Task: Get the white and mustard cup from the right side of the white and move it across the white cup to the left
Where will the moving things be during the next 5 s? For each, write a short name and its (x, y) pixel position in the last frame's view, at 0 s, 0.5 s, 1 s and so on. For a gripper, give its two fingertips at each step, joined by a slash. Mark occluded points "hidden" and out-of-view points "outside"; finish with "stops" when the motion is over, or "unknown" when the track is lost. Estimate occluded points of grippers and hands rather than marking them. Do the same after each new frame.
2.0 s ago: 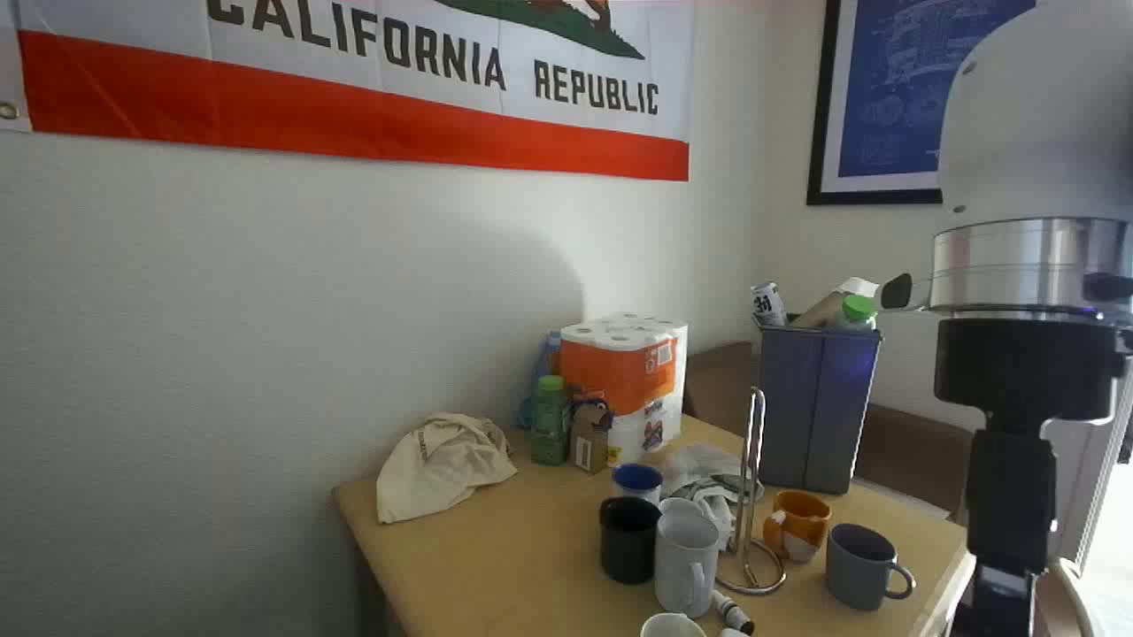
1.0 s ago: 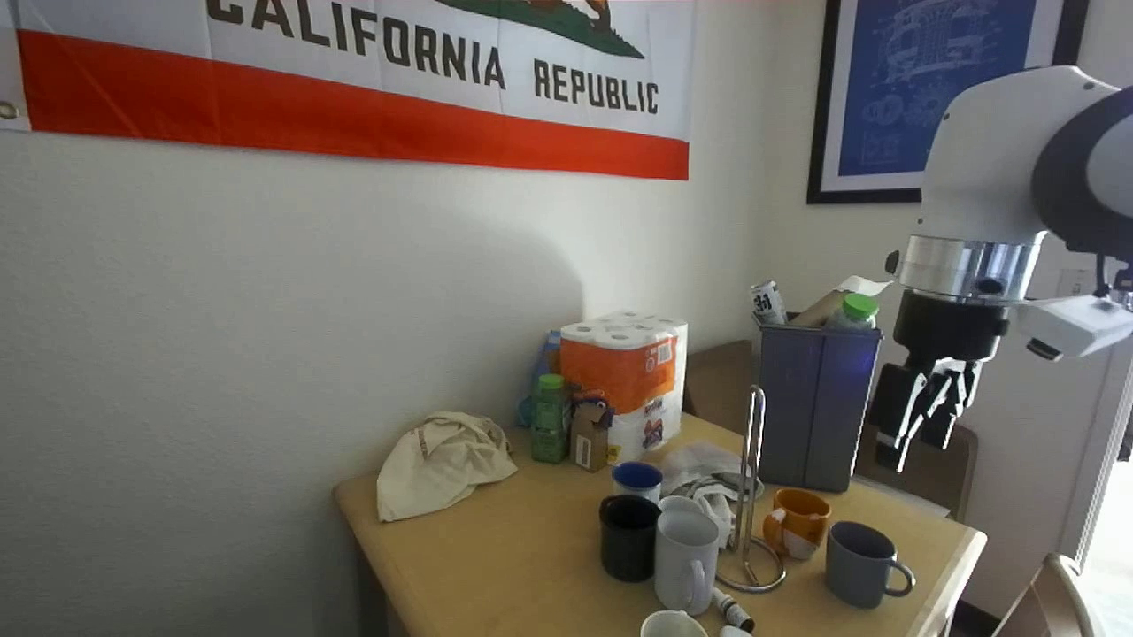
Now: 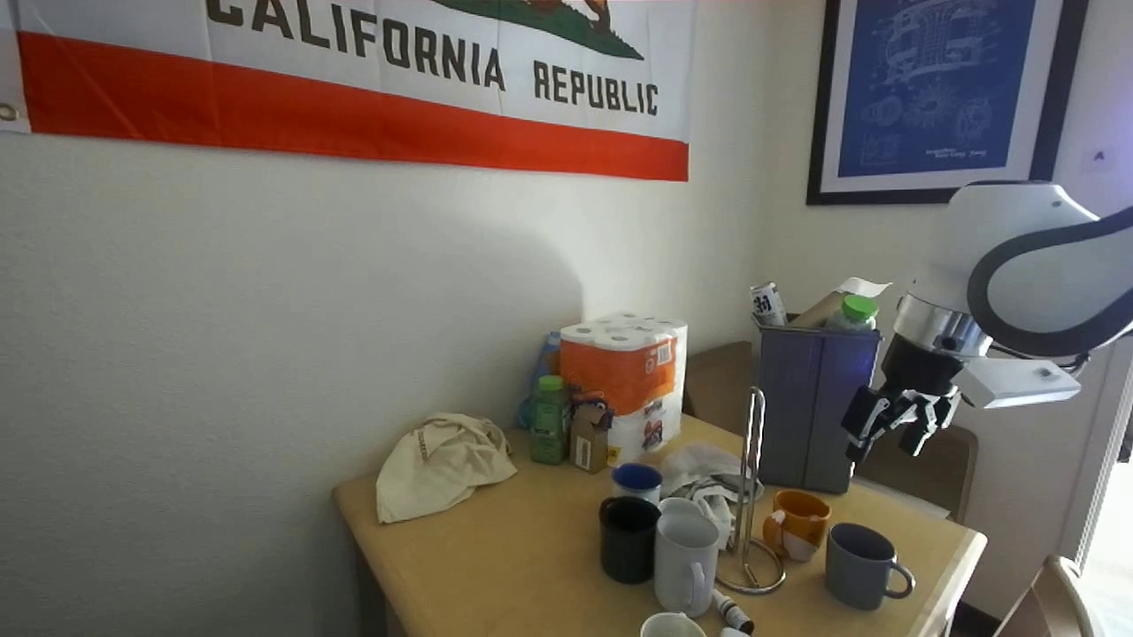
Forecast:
white and mustard cup: (797, 526) (797, 526) (797, 526) (797, 525) (798, 524) (795, 519) (790, 500) (793, 464) (819, 449) (861, 455) (879, 476)
gripper: (903, 450)/(854, 458) (883, 481)/(836, 488) (861, 487)/(819, 499) (838, 491)/(800, 505) (827, 505)/(812, 511) (825, 502)/(821, 504) (815, 492)/(810, 493) (823, 459)/(819, 459) (829, 409)/(824, 409) (893, 419)/(888, 420) (894, 448)/(890, 449)

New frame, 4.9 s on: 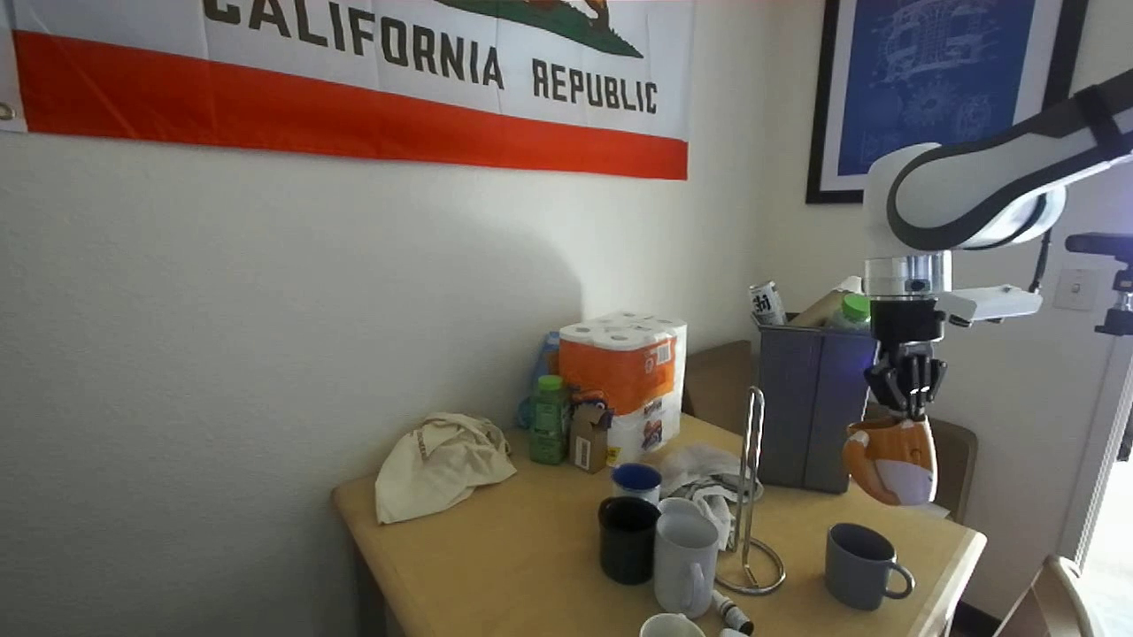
white and mustard cup: (892, 460) (838, 517) (738, 545) (651, 573) (587, 601) (571, 626) (582, 622) stops
gripper: (906, 438)/(902, 439) (840, 490)/(837, 491) (745, 508)/(743, 511) (648, 520)/(646, 524) (587, 571)/(584, 575) (581, 598)/(579, 603) (592, 592)/(590, 596) (594, 569)/(582, 592) (600, 550)/(577, 591) (617, 469)/(593, 500) (668, 412)/(641, 434)

